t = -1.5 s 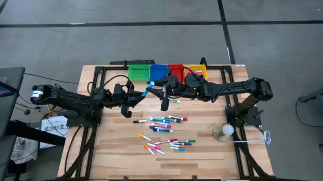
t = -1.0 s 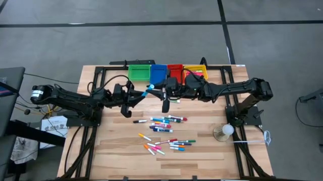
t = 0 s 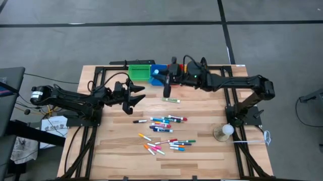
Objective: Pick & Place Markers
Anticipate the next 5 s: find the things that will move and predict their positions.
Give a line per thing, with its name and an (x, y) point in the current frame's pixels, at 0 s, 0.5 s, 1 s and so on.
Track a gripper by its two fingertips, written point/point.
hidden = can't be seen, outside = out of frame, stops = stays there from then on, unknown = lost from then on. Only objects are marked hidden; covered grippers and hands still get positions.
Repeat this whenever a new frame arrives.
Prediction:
blue highlighter: (154, 76) (172, 75) (191, 74) (198, 74) (197, 74) (196, 74) (196, 74) hidden (196, 74) stops
robot's left gripper: (146, 88)/(145, 96) (145, 85)/(146, 92) (143, 80)/(145, 86) (143, 80)/(146, 86) (143, 80)/(146, 86) (144, 82)/(147, 88) (147, 89)/(148, 95) (142, 100)/(141, 106) (141, 104)/(139, 111) stops
robot's right gripper: (151, 75)/(152, 73) (174, 64)/(175, 63) (191, 68)/(192, 66) (195, 72)/(195, 70) (193, 72)/(195, 68) (188, 69)/(192, 63) (173, 81)/(175, 75) (166, 100)/(167, 94) (170, 103)/(170, 97) (171, 106)/(171, 100) (171, 105)/(171, 102)

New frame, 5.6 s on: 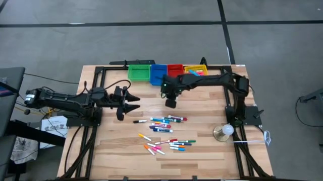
light green Expo marker: (171, 95) (157, 78) (150, 81) (148, 82) (147, 82) (147, 82) (146, 81) (137, 80) (136, 70) (139, 71) (139, 73)
robot's left gripper: (141, 99)/(140, 106) (140, 88)/(140, 95) (143, 78)/(144, 85) (145, 77)/(146, 84) (145, 78)/(145, 81) (145, 79)/(145, 81) (144, 78)/(144, 80) (136, 75)/(137, 76) (136, 68)/(138, 69) (138, 65)/(139, 67) (137, 64)/(140, 68)
robot's right gripper: (167, 97)/(168, 96) (157, 81)/(157, 79) (150, 85)/(151, 83) (147, 87)/(147, 85) (146, 86)/(146, 84) (146, 87)/(146, 84) (149, 89)/(150, 81) (160, 89)/(162, 82) (164, 91)/(167, 84) stops

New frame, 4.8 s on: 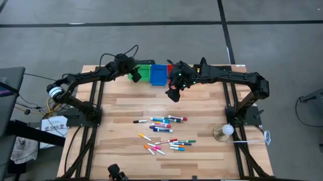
robot's left gripper: (138, 65)/(140, 68) (133, 61)/(136, 65) (128, 57)/(131, 61) (134, 64)/(136, 68) (145, 88)/(147, 91) (151, 107)/(152, 111) (153, 111)/(153, 116) (153, 115)/(153, 120) stops
robot's right gripper: (166, 92)/(169, 85) (162, 89)/(166, 82) (161, 90)/(165, 83) (161, 90)/(165, 83) (160, 88)/(163, 80) (172, 109)/(174, 101) (173, 112)/(175, 104) (173, 112)/(175, 104) (172, 110)/(174, 102) (167, 105)/(171, 98) (167, 105)/(171, 99)

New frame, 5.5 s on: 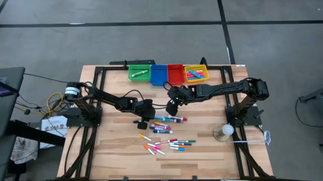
light blue Expo marker: (160, 118) (155, 91) (138, 69) (137, 76) stops
dark red Expo marker: (178, 118) (178, 118) (178, 118) (178, 118) (178, 118) (178, 118) (178, 118) (178, 118) (179, 114) (178, 111) (174, 110)
robot's left gripper: (154, 117)/(153, 119) (148, 91)/(148, 93) (132, 71)/(132, 73) (134, 69)/(136, 74) (136, 66)/(139, 73) (145, 81)/(145, 88) (146, 85)/(147, 93) (146, 87)/(147, 94) (146, 87)/(147, 94) (148, 95)/(147, 103) (157, 106)/(155, 113)
robot's right gripper: (167, 105)/(171, 98) (167, 104)/(171, 98) (167, 104)/(172, 98) (166, 104)/(171, 98) (172, 111)/(176, 104) (184, 120)/(186, 112) (183, 122)/(185, 114) (185, 122)/(186, 116) (195, 119)/(195, 118) (185, 116)/(186, 115) (180, 113)/(181, 112)

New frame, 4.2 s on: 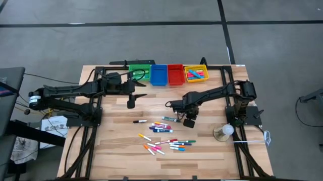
dark red Expo marker: (180, 112) (176, 111) (172, 110) (169, 109) (166, 109) (165, 108) (164, 108) (156, 99) (137, 68) (137, 69) (140, 74)
robot's left gripper: (147, 87)/(147, 94) (151, 103)/(149, 110) (159, 105)/(157, 112) (163, 105)/(161, 112) (163, 105)/(161, 112) (162, 108)/(162, 110) (162, 107)/(162, 109) (156, 98)/(156, 100) (136, 68)/(136, 70) (136, 70)/(136, 72) (135, 66)/(137, 70)
robot's right gripper: (193, 118)/(193, 117) (181, 114)/(182, 113) (180, 114)/(180, 113) (178, 115)/(178, 113) (174, 114)/(174, 113) (172, 112)/(172, 111) (171, 112)/(172, 109) (177, 115)/(179, 108) (180, 104)/(182, 97) (175, 93)/(177, 87) (175, 84)/(177, 80)

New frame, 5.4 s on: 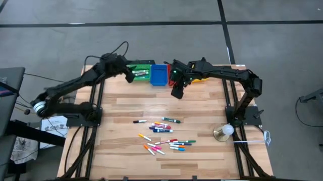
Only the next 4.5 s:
dark green Expo marker: (171, 120) (171, 120) (171, 119) (172, 118) (174, 117) (169, 116) (159, 110) (147, 103) (141, 98) (140, 95)
robot's left gripper: (133, 62)/(136, 67) (133, 86)/(134, 92) (135, 101)/(135, 107) (137, 106)/(136, 111) (137, 106)/(137, 111) (137, 104)/(137, 110) (141, 97)/(141, 104) (144, 97)/(144, 103) (145, 95)/(145, 101) (145, 95)/(145, 97)
robot's right gripper: (173, 90)/(175, 86) (169, 109)/(171, 105) (173, 123)/(175, 118) (177, 123)/(179, 118) (177, 121)/(178, 119) (173, 120)/(173, 118) (159, 114)/(160, 112) (151, 107)/(151, 105) (146, 103)/(147, 101) (144, 100)/(145, 98)

